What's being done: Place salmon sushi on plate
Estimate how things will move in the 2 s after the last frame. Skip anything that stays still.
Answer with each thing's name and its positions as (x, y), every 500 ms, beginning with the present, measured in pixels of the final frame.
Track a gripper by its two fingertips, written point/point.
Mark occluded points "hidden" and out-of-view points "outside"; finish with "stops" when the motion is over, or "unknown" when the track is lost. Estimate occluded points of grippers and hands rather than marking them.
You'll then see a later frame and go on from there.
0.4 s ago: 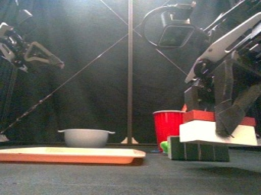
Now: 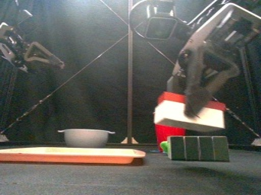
salmon sushi block: (190, 112) (118, 120) (85, 126) (75, 133) (75, 136)
right gripper: (189, 116)/(175, 117) (111, 123)/(113, 123) (76, 130)/(84, 129) (65, 138)/(75, 136) (66, 141)/(75, 139)

